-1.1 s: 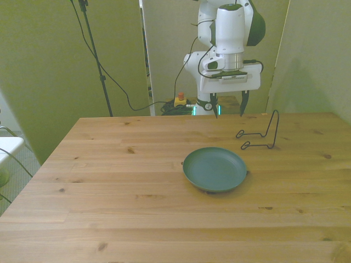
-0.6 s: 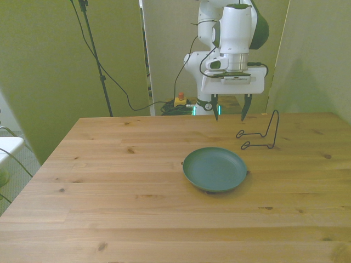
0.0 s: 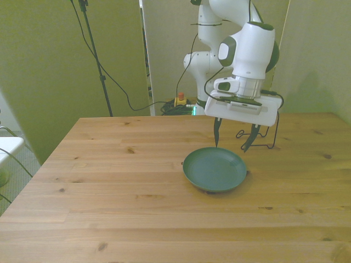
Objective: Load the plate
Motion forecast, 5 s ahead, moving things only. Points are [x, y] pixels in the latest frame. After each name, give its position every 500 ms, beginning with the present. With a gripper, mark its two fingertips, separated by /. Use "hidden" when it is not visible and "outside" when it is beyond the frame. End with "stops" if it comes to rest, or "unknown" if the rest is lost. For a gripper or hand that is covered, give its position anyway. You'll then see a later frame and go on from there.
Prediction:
green plate: [214, 170] [214, 170] [214, 170] [214, 170] [214, 170] [210, 170] [211, 167] [216, 164] [228, 155] [246, 121] [257, 91]
robot gripper: [217, 147]/[244, 153] [219, 153]/[244, 162] [221, 159]/[245, 170] [220, 161]/[244, 173] [221, 163]/[242, 171] [225, 166]/[238, 171] [233, 168]/[240, 170] [242, 170]/[246, 170] [255, 152]/[258, 153] [272, 106]/[276, 107] [275, 68]/[280, 68]

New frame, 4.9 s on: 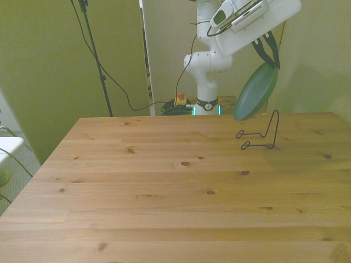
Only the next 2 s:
green plate: [256, 91] [264, 89] [264, 99] [265, 109] [265, 117]
robot gripper: [275, 69]/[280, 70] [275, 65]/[280, 63] [276, 76]/[280, 75] [276, 88]/[280, 87] [276, 98]/[280, 96]

